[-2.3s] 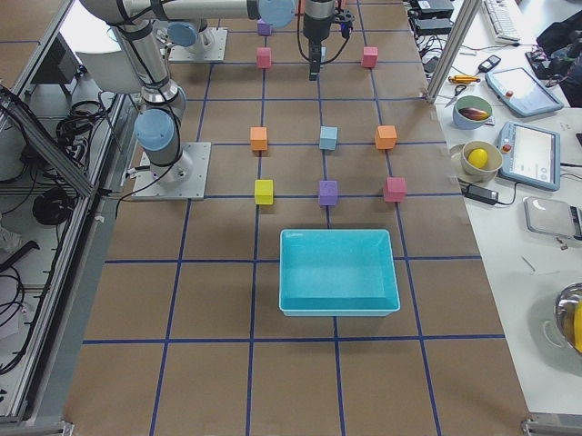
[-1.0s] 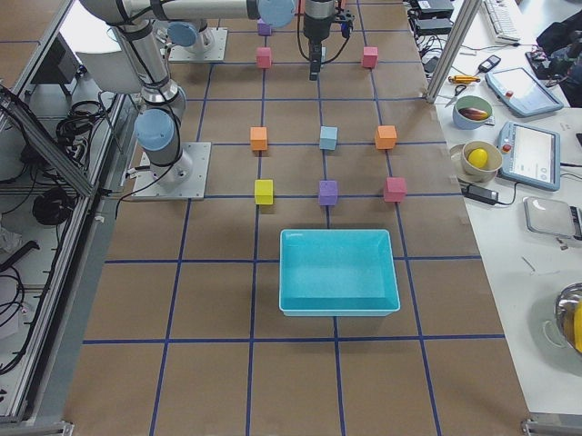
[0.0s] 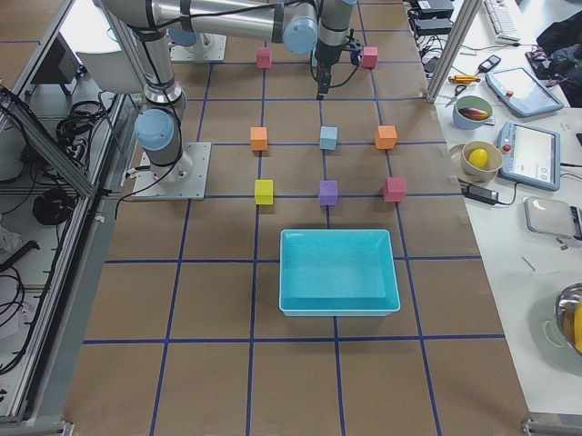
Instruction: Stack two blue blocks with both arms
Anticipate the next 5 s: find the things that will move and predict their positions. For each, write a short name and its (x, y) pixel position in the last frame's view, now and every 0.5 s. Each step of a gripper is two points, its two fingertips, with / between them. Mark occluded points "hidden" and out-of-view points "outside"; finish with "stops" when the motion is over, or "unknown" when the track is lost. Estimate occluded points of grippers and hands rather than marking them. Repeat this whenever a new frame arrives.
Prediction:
light blue block: (328, 138) (328, 138) (328, 138) (328, 138) (328, 137) (313, 119) (298, 102) (284, 84) (281, 86) (280, 90) (279, 92)
light blue block: (318, 56) (318, 56) (318, 56) (318, 56) (318, 56) (318, 56) (318, 56) (318, 56) (319, 53) (321, 49) (321, 45)
robot's left gripper: (317, 12)/(315, 23) (319, 33)/(317, 46) (318, 43)/(316, 55) (319, 46)/(317, 59) (318, 48)/(317, 60) (318, 50)/(317, 60) (319, 52)/(318, 59) (320, 51)/(319, 58) (322, 48)/(321, 55) (323, 45)/(322, 51) (322, 40)/(321, 46)
robot's right gripper: (319, 81)/(319, 99) (335, 108)/(333, 125) (338, 123)/(335, 139) (331, 126)/(330, 143) (331, 130)/(330, 145) (330, 127)/(329, 137) (305, 94)/(306, 103) (286, 78)/(286, 86) (281, 84)/(281, 93) stops

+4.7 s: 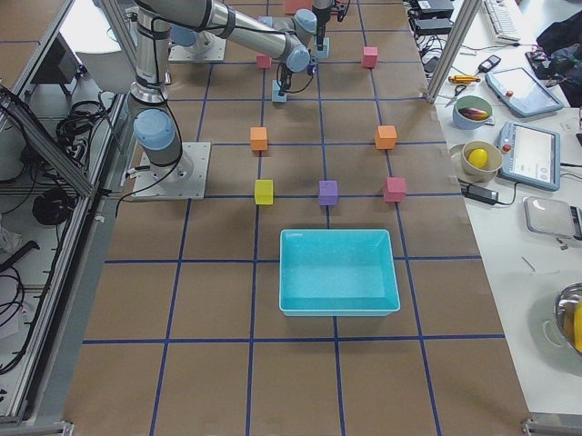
light blue block: (321, 48) (320, 43) hidden hidden hidden (283, 74) (282, 76) (281, 77) stops
robot's left gripper: (323, 44)/(322, 50) (322, 38)/(321, 45) (318, 35)/(317, 41) (308, 45)/(308, 51) (293, 63)/(293, 69) (283, 69)/(282, 76) (280, 71)/(279, 78) (280, 72)/(279, 79) (281, 74)/(280, 81) (279, 75)/(278, 84) (282, 66)/(281, 79)
robot's right gripper: (281, 86)/(281, 95) (281, 86)/(280, 97) (288, 75)/(287, 91) (309, 81)/(309, 98) (313, 79)/(310, 96) (306, 68)/(303, 85) (304, 66)/(304, 84) stops

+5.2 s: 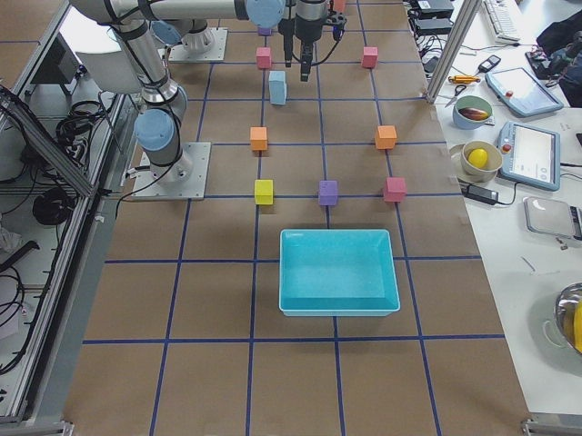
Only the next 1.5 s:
robot's left gripper: (290, 52)/(290, 66) outside/(303, 11) outside outside

